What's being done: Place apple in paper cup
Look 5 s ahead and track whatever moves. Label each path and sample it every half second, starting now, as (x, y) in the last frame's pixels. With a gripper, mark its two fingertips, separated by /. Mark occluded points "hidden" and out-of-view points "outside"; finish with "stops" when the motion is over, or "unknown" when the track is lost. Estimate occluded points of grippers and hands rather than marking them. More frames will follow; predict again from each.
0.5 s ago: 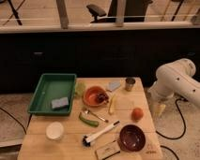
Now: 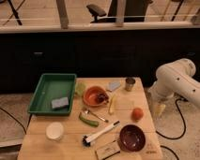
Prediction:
robot's right gripper: (156, 117)/(150, 94) (156, 117)/(150, 94) (156, 117)/(150, 94) (152, 116)/(143, 94) (150, 116)/(140, 95) (150, 117)/(139, 96) (149, 117)/(138, 97) (150, 118)/(138, 99) (150, 120)/(137, 102) (150, 122)/(137, 104) (149, 122)/(136, 105)

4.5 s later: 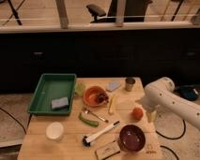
robot's right gripper: (150, 122)/(137, 104) (149, 122)/(136, 105) (149, 123)/(135, 106) (149, 123)/(135, 106) stops

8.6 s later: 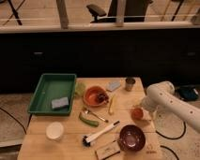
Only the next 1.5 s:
robot's right gripper: (152, 120)/(134, 108) (150, 119)/(131, 109) (144, 117)/(132, 112) (138, 115)/(137, 114)

